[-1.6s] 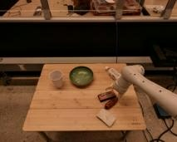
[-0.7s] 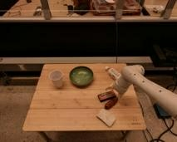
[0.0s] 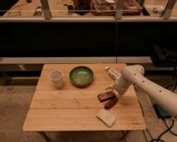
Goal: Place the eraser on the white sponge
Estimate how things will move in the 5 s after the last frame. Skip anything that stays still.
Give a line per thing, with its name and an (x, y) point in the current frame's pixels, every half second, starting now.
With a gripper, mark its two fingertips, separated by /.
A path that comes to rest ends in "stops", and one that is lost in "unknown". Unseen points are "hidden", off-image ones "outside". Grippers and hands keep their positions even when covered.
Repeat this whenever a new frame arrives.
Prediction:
robot's right gripper: (118, 99)/(106, 89) (118, 99)/(106, 89) (118, 99)/(106, 89) (118, 99)/(106, 90) (118, 99)/(106, 89) (118, 98)/(106, 89) (118, 97)/(106, 88) (118, 97)/(106, 87) (118, 96)/(106, 87) (117, 93)/(105, 84) (113, 93)/(101, 83)

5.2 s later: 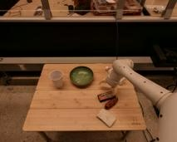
robot's right gripper: (110, 93)/(99, 84) (110, 94)/(99, 84) (110, 94)/(99, 84) (113, 94)/(102, 84) (114, 94)/(102, 85) (114, 94)/(102, 84) (113, 96)/(101, 87) (112, 97)/(101, 88) (113, 97)/(101, 88) (111, 96)/(103, 90) (107, 94)/(106, 93)

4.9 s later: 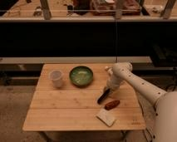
black rectangular eraser: (104, 96) (105, 96) (106, 96) (107, 97) (110, 100) (112, 103) (112, 104) (112, 106) (110, 110) (109, 113) (109, 115)
robot's right gripper: (107, 94)/(106, 93) (107, 94)/(107, 93) (108, 92)/(108, 92) (110, 94)/(109, 93) (112, 98)/(111, 97) (117, 101)/(112, 96) (117, 103)/(112, 98) (114, 102)/(113, 101) (113, 105)/(112, 104) (111, 107)/(110, 107) (111, 109)/(110, 109)

